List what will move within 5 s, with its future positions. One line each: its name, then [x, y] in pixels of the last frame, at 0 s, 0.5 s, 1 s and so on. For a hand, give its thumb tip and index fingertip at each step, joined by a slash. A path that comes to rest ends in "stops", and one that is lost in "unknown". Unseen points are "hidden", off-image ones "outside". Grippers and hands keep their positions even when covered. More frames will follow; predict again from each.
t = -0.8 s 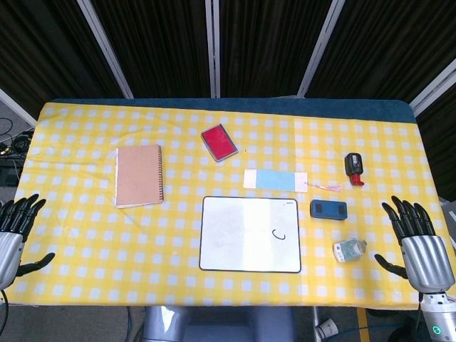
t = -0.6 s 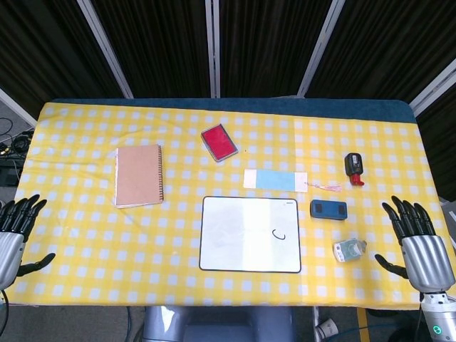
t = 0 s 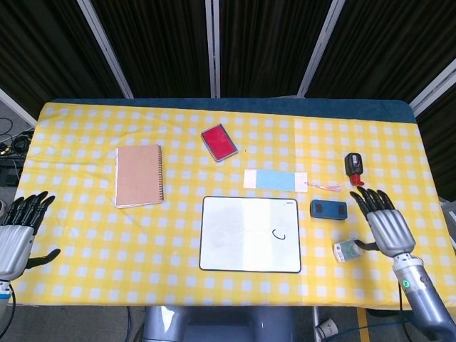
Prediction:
blue whiteboard eraser: [328, 209] [328, 209] [327, 209] [326, 208] [289, 221] [287, 220] [280, 240] [278, 245] [289, 222] [283, 247] [286, 235]
right robot hand: [355, 242]/[351, 192] [336, 223]/[327, 187] [332, 221]/[325, 191] [329, 219]/[323, 194] [296, 231]/[286, 207] [293, 230]/[282, 205] [286, 249]/[271, 226] [284, 253]/[268, 231] [295, 232]/[281, 207] [290, 256]/[272, 234] [293, 245]/[277, 221]

